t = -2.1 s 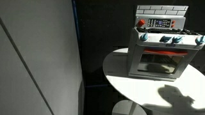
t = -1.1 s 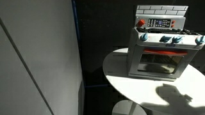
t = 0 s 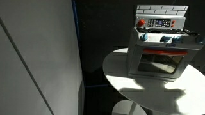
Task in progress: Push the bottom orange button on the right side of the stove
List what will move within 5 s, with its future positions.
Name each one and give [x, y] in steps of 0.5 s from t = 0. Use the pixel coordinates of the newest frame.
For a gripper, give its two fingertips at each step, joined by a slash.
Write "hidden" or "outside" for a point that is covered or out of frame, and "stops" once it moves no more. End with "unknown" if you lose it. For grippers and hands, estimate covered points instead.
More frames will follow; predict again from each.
black robot gripper: outside outside [194, 26]/[204, 25] [192, 25]/[204, 24] [190, 25]/[204, 24] [188, 25]/[203, 24] [184, 25]/[200, 23] [181, 25]/[197, 24] [180, 25]/[195, 24] [178, 26]/[193, 25] [177, 26]/[192, 25]

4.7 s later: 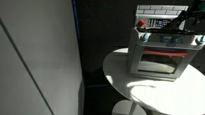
black robot gripper: [178, 26]/[193, 25] [176, 26]/[191, 25] [175, 26]/[190, 25] [174, 26]/[189, 25] [174, 26]/[188, 25] [173, 26]/[188, 26] [173, 26]/[187, 26] [174, 26]/[188, 25] [176, 25]/[192, 24] [185, 26]/[200, 25] outside

